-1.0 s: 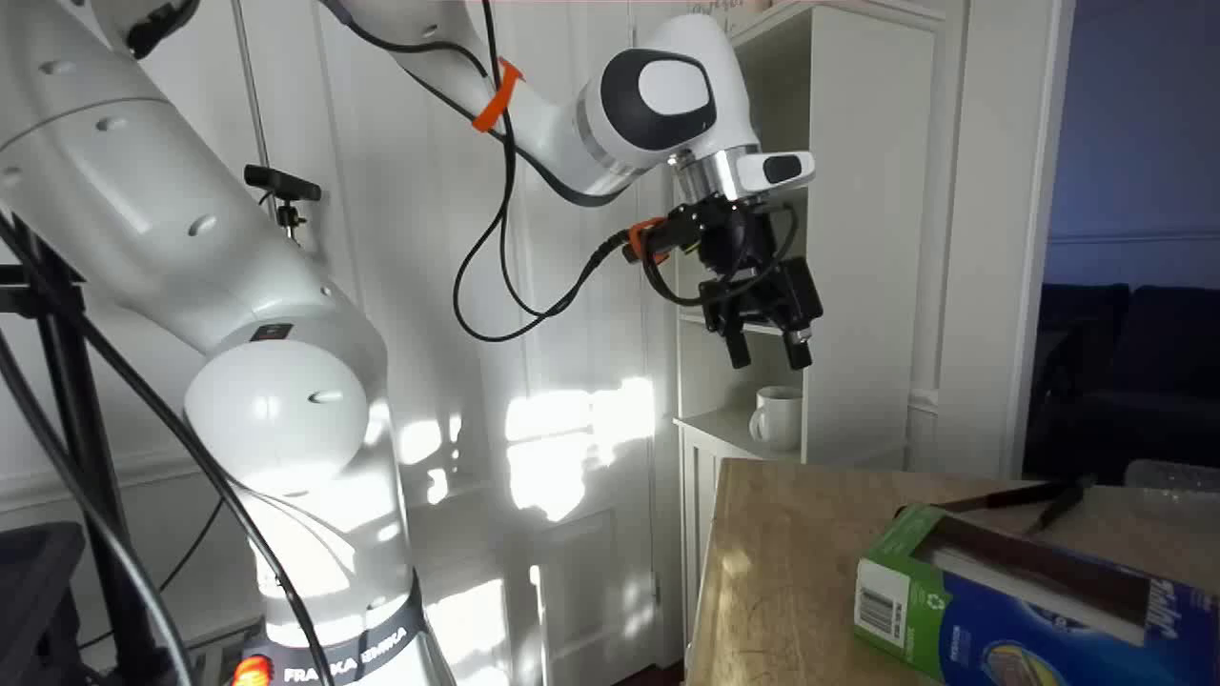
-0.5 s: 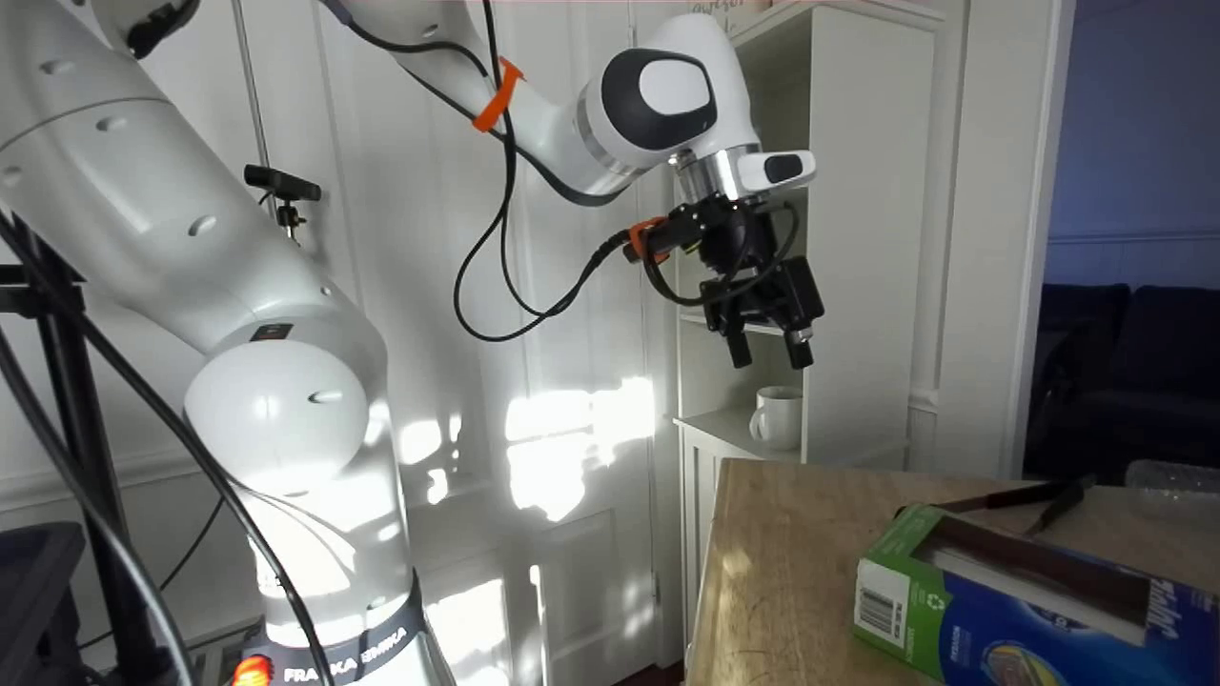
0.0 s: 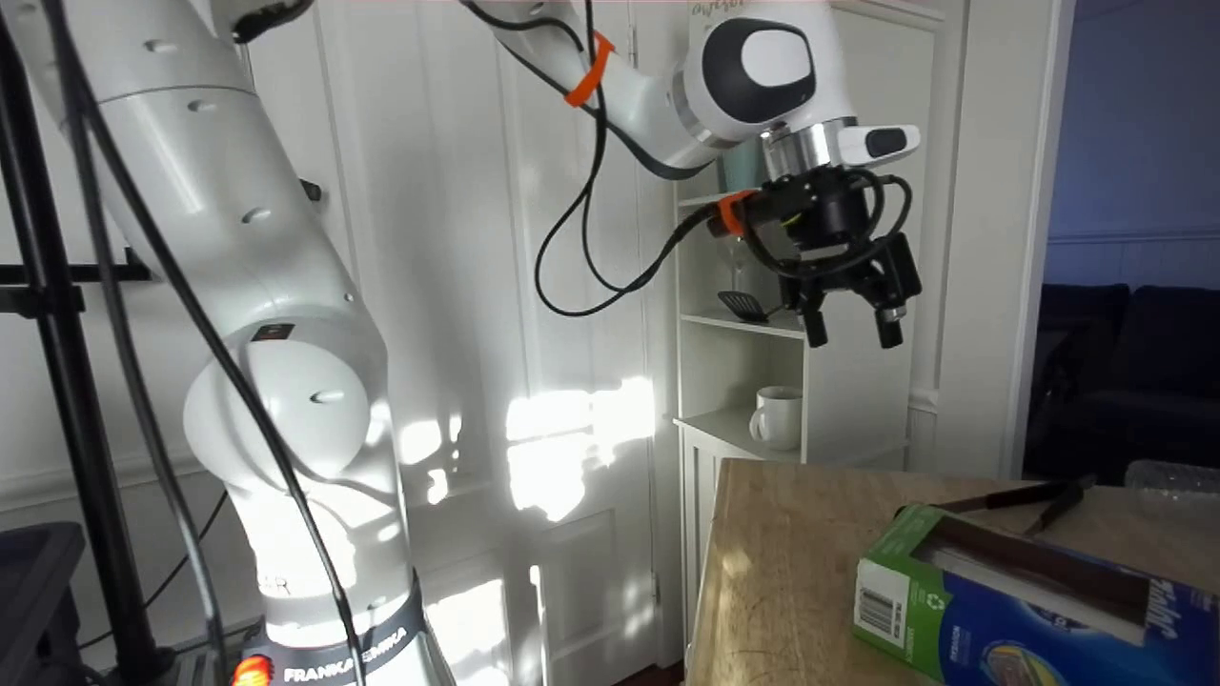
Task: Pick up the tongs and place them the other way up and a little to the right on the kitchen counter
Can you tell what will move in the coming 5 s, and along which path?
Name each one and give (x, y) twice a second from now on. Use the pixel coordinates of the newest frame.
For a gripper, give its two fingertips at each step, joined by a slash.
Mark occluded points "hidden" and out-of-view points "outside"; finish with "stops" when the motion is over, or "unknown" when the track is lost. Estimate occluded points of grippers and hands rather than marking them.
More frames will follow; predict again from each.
black and steel tongs: (1016, 503) (1016, 503) (1016, 503) (1016, 503) (1016, 503) (1016, 503) (1016, 503) (1012, 503) (995, 502) (991, 496) (983, 479)
gripper: (889, 347)/(822, 346) (959, 354)/(887, 347) (994, 358)/(919, 349) (1004, 368)/(928, 357) (1038, 433)/(967, 414) (1057, 497)/(990, 470) (1083, 513)/(1015, 483) (1071, 512)/(1014, 485) (1053, 507)/(1029, 495) (1059, 500)/(1036, 489) (1058, 470)/(1035, 459)

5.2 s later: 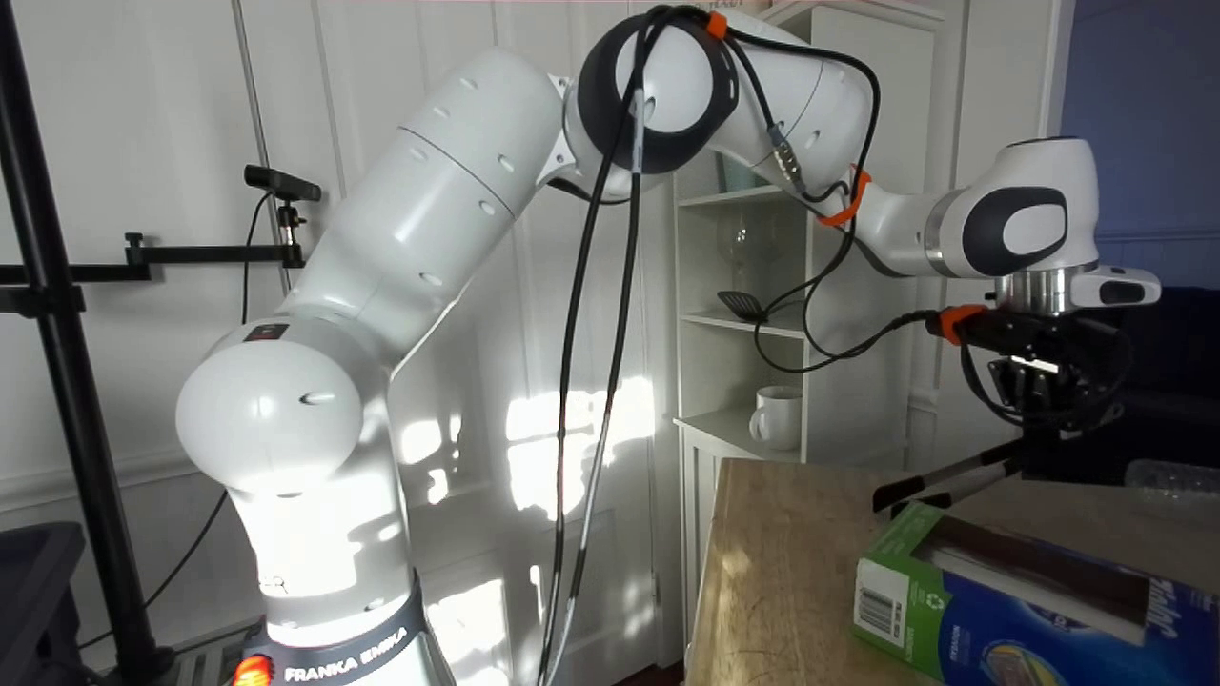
black and steel tongs: (978, 471) (986, 455) (994, 444) (1017, 442) (1064, 448) (1111, 472) (1186, 543) (1212, 566) hidden (1201, 597) (1202, 598)
gripper: (1060, 454)/(1034, 443) (1064, 428)/(1043, 419) (1062, 400)/(1043, 392) (1096, 401)/(1079, 390) (1185, 397)/(1170, 382) outside outside outside outside outside outside

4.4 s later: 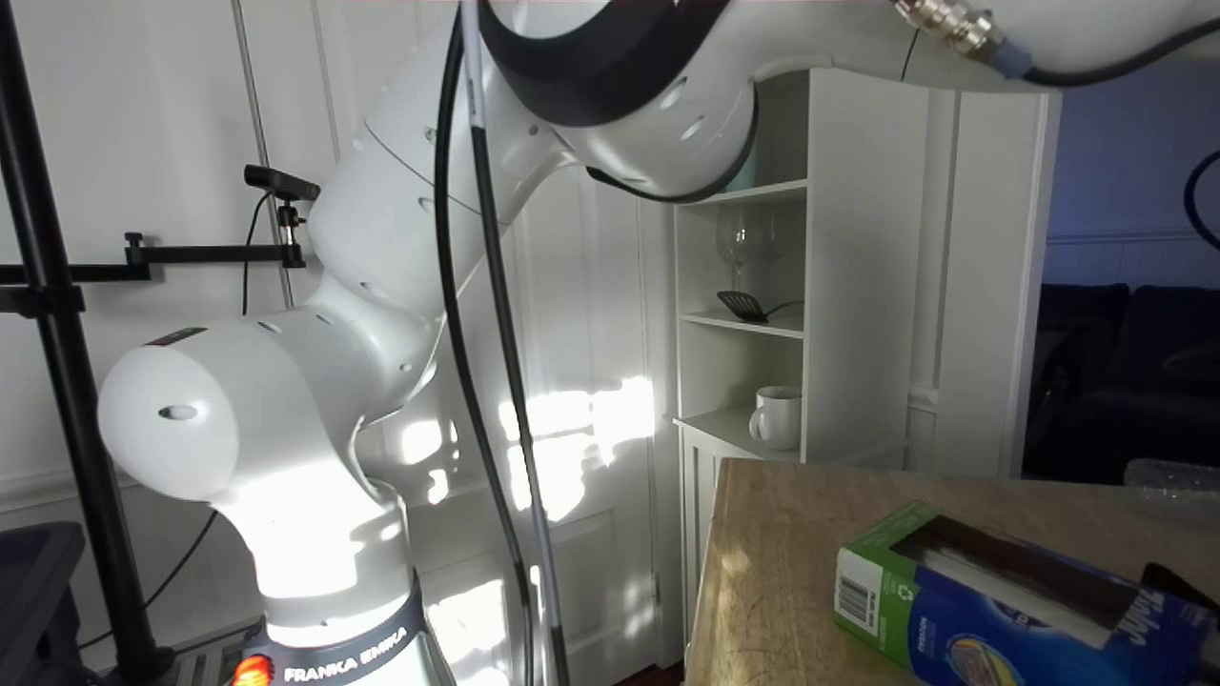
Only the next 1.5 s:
gripper: outside outside (1104, 296)/(1119, 278) (934, 239)/(944, 240)

